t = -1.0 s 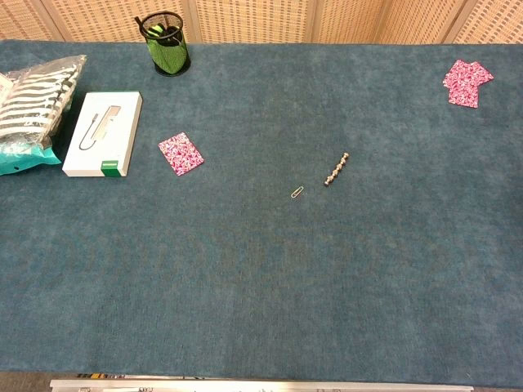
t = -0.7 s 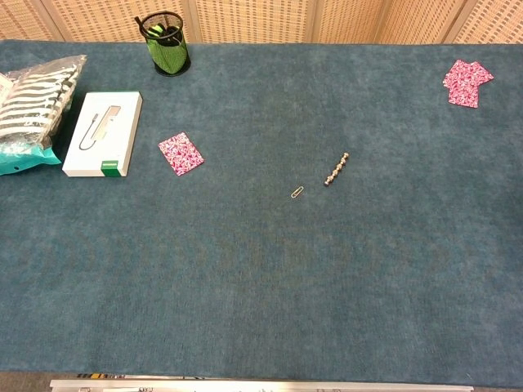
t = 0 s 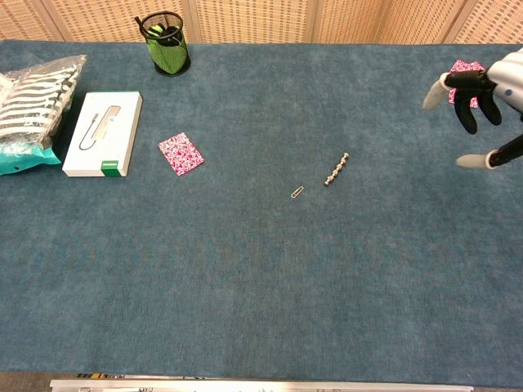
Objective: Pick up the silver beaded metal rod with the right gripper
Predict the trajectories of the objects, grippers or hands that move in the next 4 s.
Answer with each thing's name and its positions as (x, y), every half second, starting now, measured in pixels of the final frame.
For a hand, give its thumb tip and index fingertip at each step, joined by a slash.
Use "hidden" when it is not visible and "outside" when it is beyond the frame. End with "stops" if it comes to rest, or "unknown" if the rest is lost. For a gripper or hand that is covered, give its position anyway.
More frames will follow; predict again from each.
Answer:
right five-fingered robot hand: (459, 162)/(426, 107) (384, 167)/(362, 140) (360, 171)/(345, 153) (348, 175)/(337, 160) (341, 180)/(332, 167) (332, 183)/(326, 172) (329, 185)/(325, 175) (328, 184)/(327, 174) (322, 180)/(320, 170)

